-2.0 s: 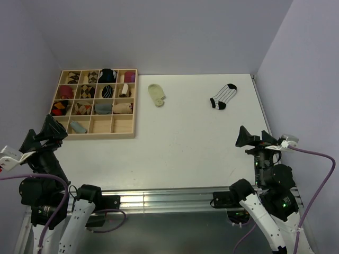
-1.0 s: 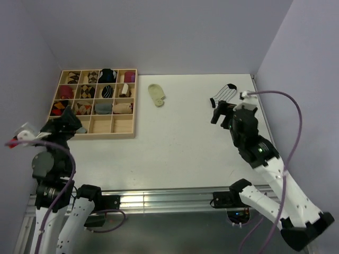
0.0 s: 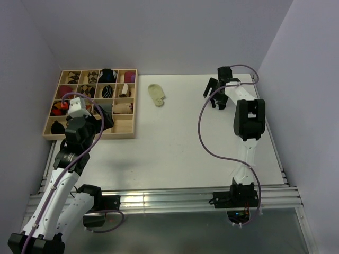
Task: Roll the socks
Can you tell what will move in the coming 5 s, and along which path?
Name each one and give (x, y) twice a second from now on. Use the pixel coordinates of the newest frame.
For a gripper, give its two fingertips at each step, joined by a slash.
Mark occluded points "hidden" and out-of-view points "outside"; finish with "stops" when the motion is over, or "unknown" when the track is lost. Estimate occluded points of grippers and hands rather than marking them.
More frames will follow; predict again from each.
white sock with black stripes: (224, 97) (216, 110) (186, 141) (184, 141) (185, 142) (186, 143) (186, 143) (185, 142) (185, 142) (183, 142) (177, 142)
robot's left gripper: (92, 119)/(110, 113) (92, 118)/(110, 112) (92, 118)/(110, 113) (92, 118)/(110, 113) (93, 118)/(111, 113) (94, 119)/(112, 113) (94, 119)/(112, 114) (94, 119)/(112, 114) (95, 119)/(113, 114) (100, 123)/(117, 118) (124, 136)/(139, 132)
robot's right gripper: (205, 98)/(217, 103) (196, 114)/(208, 119) (166, 147)/(180, 148) (179, 125)/(188, 125) (188, 130)/(196, 131) (174, 138)/(185, 134) (170, 161)/(179, 153) (171, 158)/(178, 151) (174, 154)/(178, 150) (174, 155)/(174, 155) (160, 153)/(160, 153)

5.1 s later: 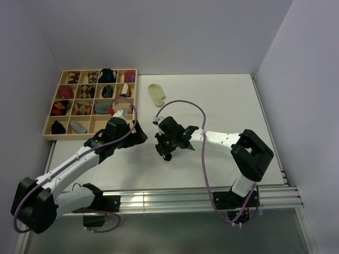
robot's left gripper: (131, 141)/(146, 137) (141, 147)/(156, 143) (151, 146)/(162, 144) (154, 148)/(161, 147) (156, 149)/(162, 148) (147, 153)/(159, 151) (151, 153)/(161, 152) (155, 152)/(165, 150) (160, 150)/(164, 150) (163, 147)/(165, 147) (162, 145)/(163, 145)
robot's right gripper: (160, 152)/(160, 152) (163, 154)/(163, 154) (161, 153)/(161, 153) (166, 152)/(166, 152) (170, 153)/(170, 153) (170, 152)/(170, 152) (171, 152)/(171, 152) (171, 152)/(171, 152) (171, 151)/(171, 151) (168, 148)/(172, 148) (170, 151)/(177, 147)

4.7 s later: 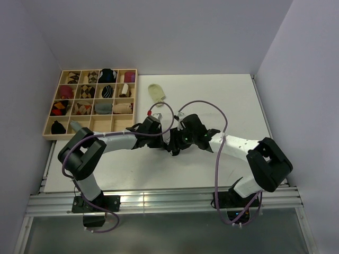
white sock with black stripes: (175, 140) (175, 140) (175, 140) (175, 140) (173, 141) (170, 143) stops
robot's left gripper: (162, 145)/(164, 145) (162, 145)/(163, 145) (162, 145)/(163, 145) (161, 144)/(162, 144) (151, 142)/(158, 141) (141, 148)/(153, 144) (147, 152)/(155, 147) (151, 151)/(157, 147) (153, 150)/(161, 146) (159, 148)/(159, 148) (157, 148)/(157, 148)
robot's right gripper: (168, 148)/(175, 145) (170, 151)/(177, 147) (167, 151)/(175, 146) (166, 152)/(173, 147) (168, 152)/(168, 152) (161, 152)/(162, 152) (160, 155)/(160, 155) (160, 154)/(160, 154) (160, 154)/(160, 154) (161, 153)/(161, 154) (159, 147)/(164, 145)

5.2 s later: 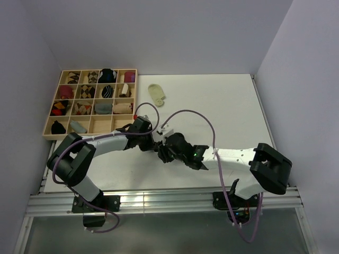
white sock with black stripes: hidden (169, 144) (170, 144) (170, 144) (171, 143) (172, 143) (173, 142) (174, 142) (177, 143) hidden hidden
robot's left gripper: (157, 148)/(157, 148) (156, 149)/(156, 149) (157, 149)/(157, 149) (157, 150)/(157, 150) (147, 138)/(158, 133) (147, 147)/(157, 141) (154, 150)/(163, 145) (161, 146)/(166, 143) (164, 144)/(168, 143) stops
robot's right gripper: (159, 153)/(164, 150) (160, 158)/(165, 153) (156, 157)/(161, 151) (159, 153)/(159, 153) (162, 148)/(162, 148) (164, 151)/(164, 151) (168, 150)/(168, 150) (168, 150)/(169, 150) (172, 147)/(177, 147) (168, 150)/(174, 146) (168, 151)/(174, 148)

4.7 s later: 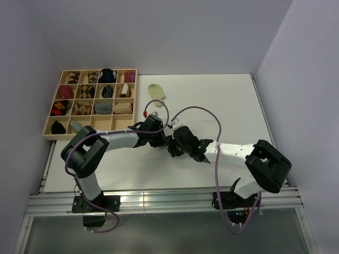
white sock with black stripes: hidden (177, 143) (176, 143) (173, 145) (173, 147) (174, 149) (173, 149) (173, 149) hidden hidden (172, 150)
robot's left gripper: (164, 144)/(168, 143) (164, 144)/(168, 143) (155, 143)/(163, 140) (146, 142)/(157, 135) (150, 150)/(160, 143) (155, 153)/(164, 148) (162, 150)/(165, 149) (163, 150)/(165, 149) (163, 150)/(165, 149) (163, 150)/(165, 149) (159, 149)/(165, 145)
robot's right gripper: (169, 150)/(175, 147) (167, 151)/(174, 148) (167, 149)/(167, 149) (167, 153)/(167, 153) (167, 156)/(167, 156) (168, 154)/(168, 154) (169, 152)/(172, 153) (164, 152)/(169, 149) (165, 156)/(171, 152) (167, 154)/(172, 151) (168, 152)/(168, 152)

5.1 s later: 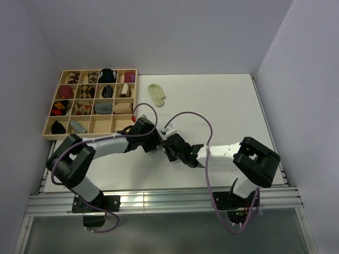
white sock with black stripes: (172, 150) (171, 150) (175, 150) (177, 150) (179, 150) (179, 151) (178, 151) (177, 151) (175, 151) (169, 152) (166, 155)
robot's left gripper: (156, 148)/(164, 143) (150, 148)/(160, 142) (156, 151)/(166, 146) (163, 150)/(171, 146) (168, 149)/(173, 147) (169, 149)/(173, 147) (169, 149)/(174, 148) (169, 149)/(174, 147) (166, 146)/(171, 144) (148, 139)/(158, 134) (148, 151)/(158, 146)
robot's right gripper: (168, 153)/(168, 153) (171, 154)/(171, 154) (175, 154)/(175, 154) (177, 153)/(177, 153) (179, 152)/(180, 153) (178, 148)/(182, 147) (176, 154)/(180, 152) (177, 154)/(183, 151) (177, 152)/(177, 152) (167, 155)/(167, 155) (166, 155)/(166, 155)

